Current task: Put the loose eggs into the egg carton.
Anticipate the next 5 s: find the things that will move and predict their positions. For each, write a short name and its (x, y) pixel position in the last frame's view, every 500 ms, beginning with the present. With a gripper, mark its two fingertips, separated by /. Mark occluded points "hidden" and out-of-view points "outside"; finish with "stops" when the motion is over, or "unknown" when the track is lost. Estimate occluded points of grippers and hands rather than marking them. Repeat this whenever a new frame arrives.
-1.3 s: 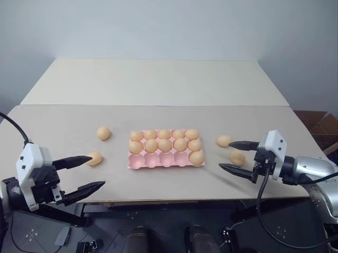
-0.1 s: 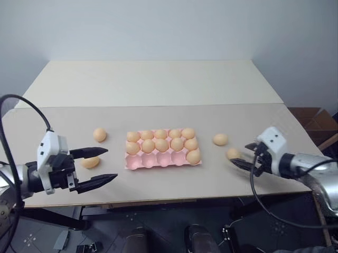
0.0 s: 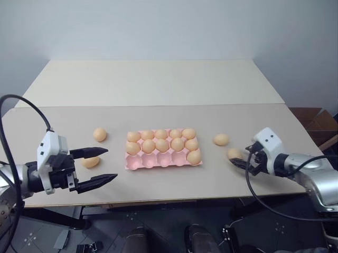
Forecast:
brown egg: (234, 155) (215, 156) (196, 157) (180, 158) stops
brown egg: (221, 140) hidden hidden (222, 140) (220, 139) (221, 140) (195, 142) (170, 144) (165, 157) stops
left gripper: (118, 174)/(109, 150) (116, 175)/(106, 151) (113, 176)/(103, 152) (106, 175)/(95, 151) (98, 178)/(87, 153) (101, 173)/(91, 149) (102, 175)/(92, 150) (103, 177)/(92, 151) (103, 175)/(92, 149) (99, 175)/(87, 151) (89, 167)/(71, 148)
right gripper: (229, 159)/(245, 149) (213, 157)/(228, 144) (198, 155)/(211, 140) (201, 151)/(213, 133) (230, 171)/(236, 148) (218, 148)/(229, 131) (190, 149)/(200, 134) (163, 151)/(171, 137) (158, 156)/(168, 137) (201, 163)/(209, 141) (212, 164)/(220, 141)

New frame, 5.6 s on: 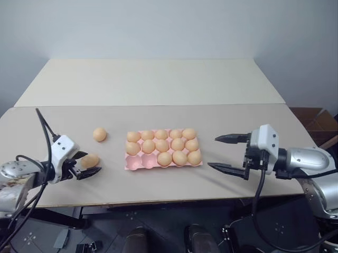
brown egg: (90, 161) (98, 150) (136, 152) (146, 157) (148, 159) (151, 158) stops
brown egg: (100, 134) (101, 134) (101, 134) (99, 135) (100, 134) (104, 133) (102, 133) (104, 133) (107, 134) (104, 133) (113, 140)
left gripper: (102, 168)/(88, 154) (108, 154)/(98, 142) (144, 157)/(138, 144) (132, 153)/(124, 134) (107, 154)/(93, 135) (98, 149)/(79, 135) (111, 131)/(93, 129) (114, 129)/(100, 125) (125, 135)/(114, 125) (114, 126)/(97, 126) (124, 137)/(112, 133)
right gripper: (207, 163)/(214, 139) (206, 166)/(215, 141) (202, 163)/(213, 139) (201, 163)/(212, 139) (204, 165)/(212, 140) (208, 162)/(214, 138) (205, 161)/(211, 135) (204, 158)/(213, 133) (203, 158)/(213, 134) stops

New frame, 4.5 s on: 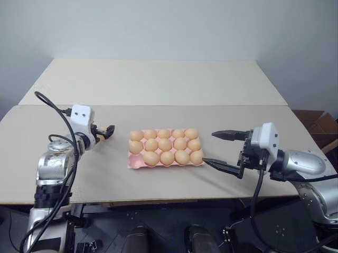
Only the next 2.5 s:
brown egg: (104, 133) (113, 140) (122, 147) (136, 159) stops
left gripper: (114, 126)/(97, 126) (124, 137)/(112, 133) (134, 149)/(127, 140) (146, 160)/(139, 144) (113, 155)/(101, 135) (86, 181)/(72, 161)
right gripper: (202, 159)/(211, 134) (201, 158)/(212, 135) (201, 158)/(213, 135) (201, 158)/(213, 135) (204, 160)/(215, 137) (220, 163)/(226, 141)

